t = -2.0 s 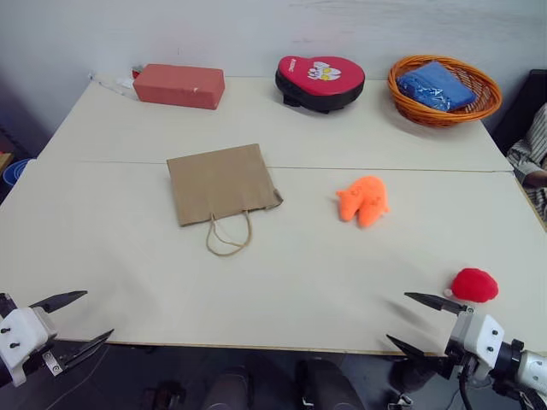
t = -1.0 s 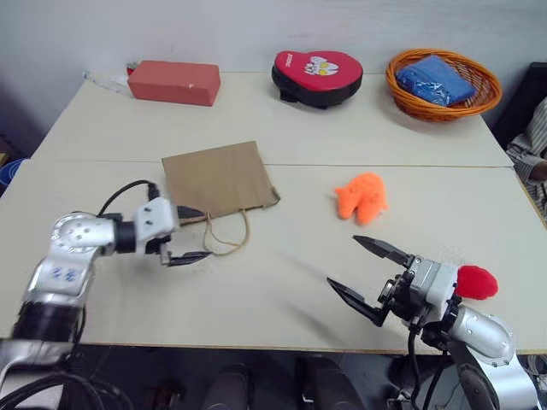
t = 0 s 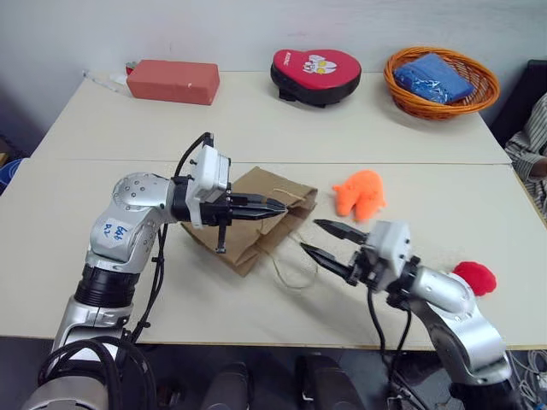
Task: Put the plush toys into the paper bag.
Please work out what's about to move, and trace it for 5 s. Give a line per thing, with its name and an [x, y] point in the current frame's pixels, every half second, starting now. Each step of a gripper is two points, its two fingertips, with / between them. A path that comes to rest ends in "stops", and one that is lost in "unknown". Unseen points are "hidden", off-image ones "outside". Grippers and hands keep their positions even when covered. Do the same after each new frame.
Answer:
orange plush toy: [362, 196] [362, 196] [362, 196] [362, 196] [362, 196] [362, 196] [362, 195] [363, 194] [350, 197] [290, 215] [265, 221]
left gripper: [285, 205]/[287, 210] [292, 200]/[292, 204] [291, 191]/[291, 195] [284, 174]/[284, 179] [261, 154]/[262, 158] [274, 168]/[274, 172] [276, 172]/[277, 176] [278, 174]/[279, 179] [281, 175]/[282, 179] [291, 172]/[291, 176] [297, 171]/[298, 175]
right gripper: [313, 220]/[299, 243] [284, 230]/[283, 234] [270, 227]/[269, 231] [257, 230]/[256, 235] [274, 230]/[270, 239] [350, 215]/[332, 244] [359, 205]/[345, 226] [362, 194]/[355, 206] [350, 191]/[346, 198] [290, 204]/[286, 212] [265, 207]/[262, 221]

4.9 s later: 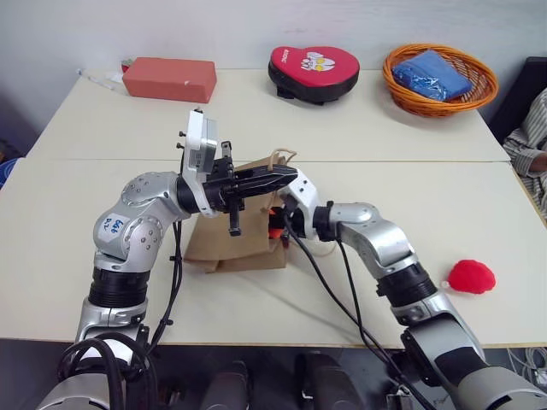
brown paper bag: [242, 219] [249, 223] [257, 224] [255, 225] [259, 226] [259, 227] [252, 228] [240, 224] [238, 217] stops
orange plush toy: [264, 220] [268, 225] [277, 229] [273, 231] [278, 231] [278, 232] [267, 234] [252, 231] [249, 227] [249, 224] [252, 222]
red and white plush toy: [473, 280] [473, 280] [473, 280] [473, 280] [482, 283] [451, 268] [323, 214] [257, 229] [249, 236] stops
left gripper: [297, 171]/[298, 175] [295, 172]/[296, 176] [297, 179]/[297, 184] [294, 180]/[295, 184] [295, 180]/[296, 184] [292, 179]/[293, 183] [287, 175]/[288, 180] [288, 172]/[288, 177] [284, 169]/[285, 174] [279, 168]/[280, 173] [276, 168]/[277, 173]
right gripper: [261, 211]/[258, 220] [281, 193]/[275, 221] [446, 199]/[419, 230] [516, 336]/[518, 374] [491, 289]/[472, 311] [447, 262]/[437, 274] [322, 209]/[317, 223] [256, 221]/[254, 238] [244, 225]/[237, 249] [266, 218]/[260, 250] [335, 240]/[326, 257]

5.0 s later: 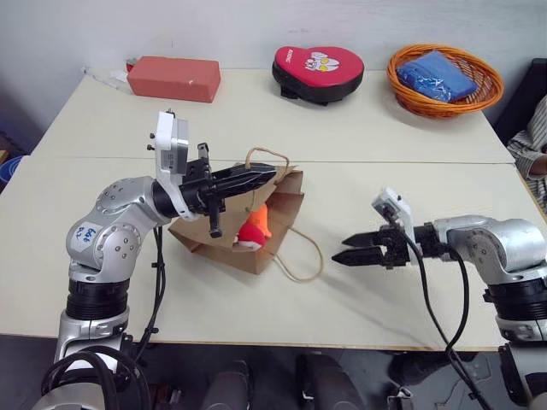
brown paper bag: [238, 218] [239, 218] [239, 219] [239, 219] [237, 220] [238, 220] [270, 193] [272, 185] stops
orange plush toy: [252, 222] [252, 222] [252, 223] [252, 223] [251, 223] [252, 222] [278, 198] [279, 190] stops
red and white plush toy: [250, 237] [249, 237] [249, 237] [249, 237] [250, 236] [252, 235] [267, 202] [262, 190] [262, 188] [264, 188] [262, 183]
left gripper: [276, 168]/[277, 173] [277, 170]/[278, 174] [278, 170]/[279, 174] [278, 169]/[279, 173] [277, 165]/[278, 169] [276, 164]/[277, 168] [277, 135]/[278, 140] [257, 120]/[260, 126] [231, 126]/[249, 152] [199, 185]/[223, 218] [228, 184]/[255, 210]
right gripper: [341, 243]/[331, 258] [301, 261]/[299, 265] [301, 250]/[301, 253] [340, 264]/[341, 267] [301, 258]/[312, 269] [301, 244]/[303, 248] [337, 150]/[338, 153] [314, 135]/[314, 138] [324, 159]/[324, 164] [328, 216]/[322, 229] [287, 216]/[285, 223]

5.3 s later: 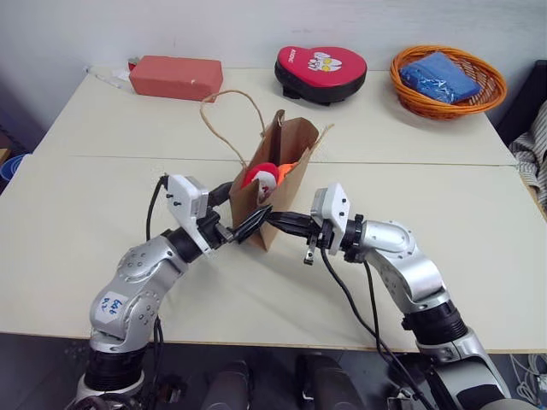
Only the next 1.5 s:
brown paper bag: [271, 182] [279, 190] [287, 204] [298, 225]
red and white plush toy: [261, 180] [271, 179] [279, 190] [285, 213]
left gripper: [244, 183]/[273, 206] [247, 188]/[262, 200] [247, 197]/[251, 201] [247, 213]/[250, 218]
right gripper: [265, 216]/[265, 220] [283, 222]/[283, 226] [327, 231]/[327, 234] [397, 241]/[397, 244]

